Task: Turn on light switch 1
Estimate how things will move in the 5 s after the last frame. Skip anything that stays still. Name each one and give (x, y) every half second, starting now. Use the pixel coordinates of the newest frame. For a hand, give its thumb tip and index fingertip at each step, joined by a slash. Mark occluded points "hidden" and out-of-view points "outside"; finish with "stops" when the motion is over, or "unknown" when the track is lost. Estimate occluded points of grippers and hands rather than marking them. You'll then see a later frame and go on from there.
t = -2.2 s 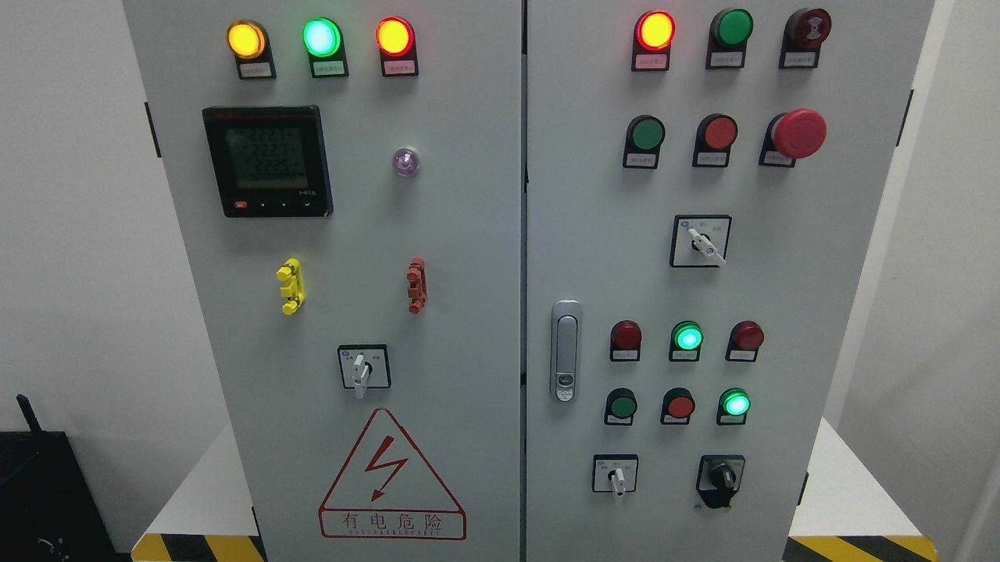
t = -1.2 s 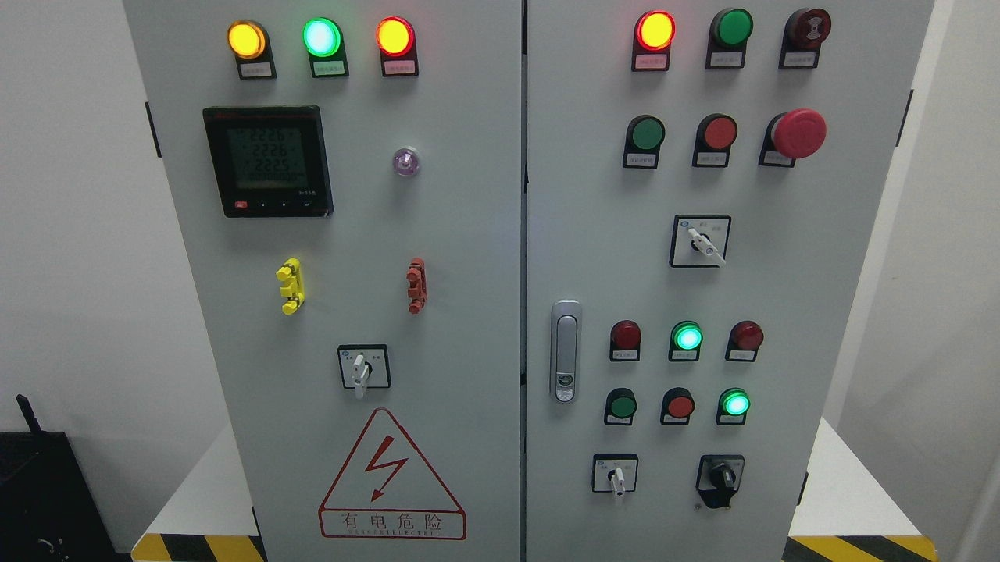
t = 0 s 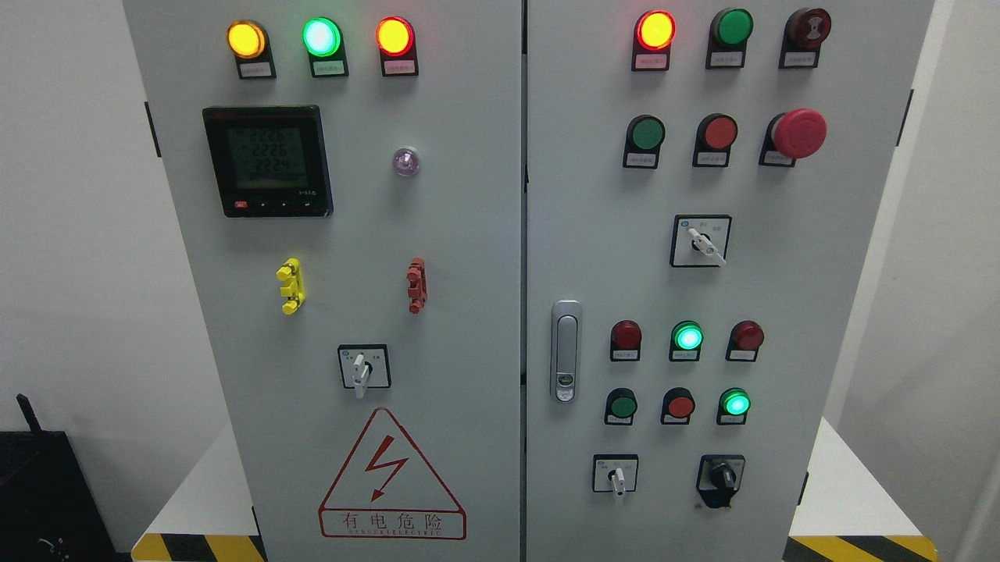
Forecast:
grey robot hand: outside outside outside outside (352, 503)/(322, 490) (367, 473)/(338, 463) (371, 442)/(341, 434) (368, 418)/(338, 412) (367, 405)/(338, 399) (369, 397)/(341, 392) (370, 389)/(344, 387)

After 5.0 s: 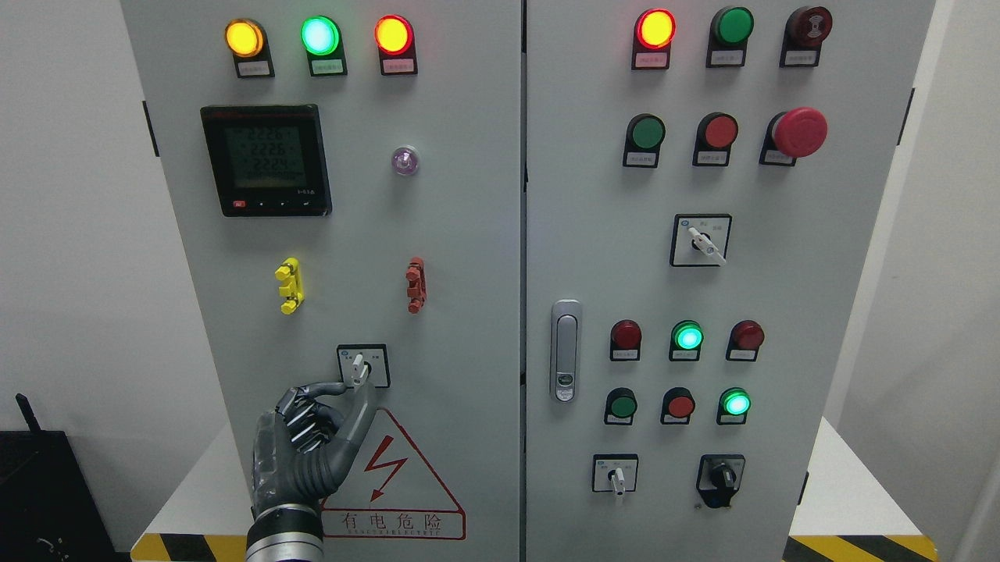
grey robot hand: (370, 389)/(344, 387) (371, 385)/(347, 387) (372, 381)/(350, 387) (372, 378)/(352, 387) (373, 375)/(353, 386) (372, 372)/(353, 383) (371, 370)/(353, 382) stops

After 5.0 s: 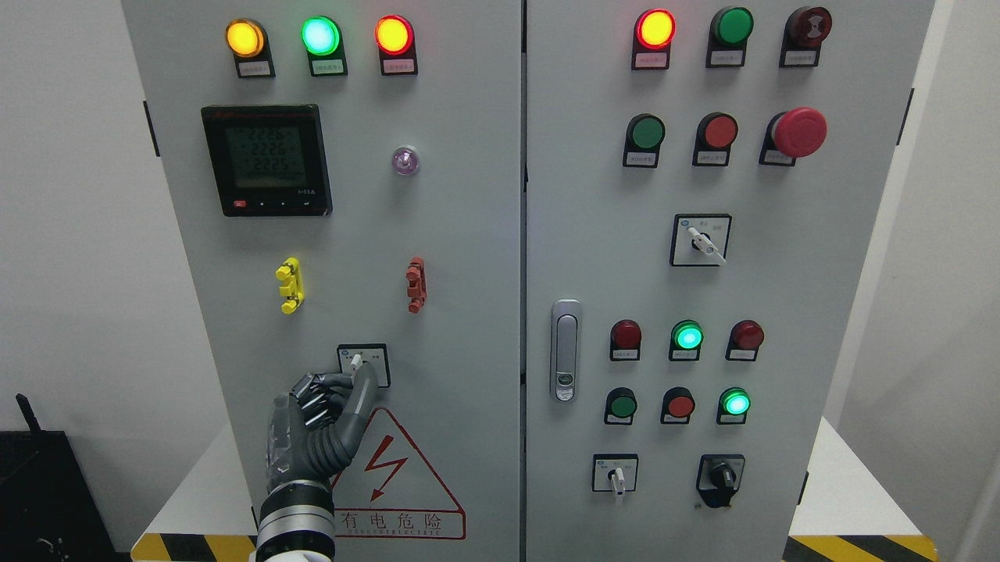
grey robot hand: (367, 365)/(353, 381) (367, 364)/(355, 381) (366, 362)/(355, 381) (366, 362)/(356, 381) (363, 361)/(353, 381) (362, 361)/(353, 381) (367, 361)/(353, 382) (373, 362)/(353, 384) (368, 392)/(352, 412) (358, 463)/(344, 476) outside

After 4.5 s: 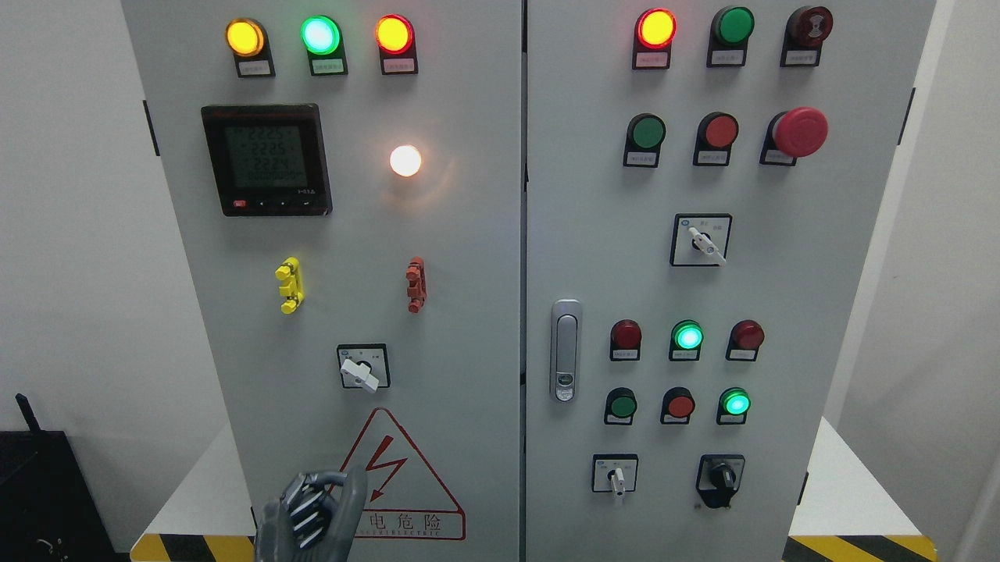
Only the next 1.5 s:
robot's left hand: (358, 490) outside outside outside

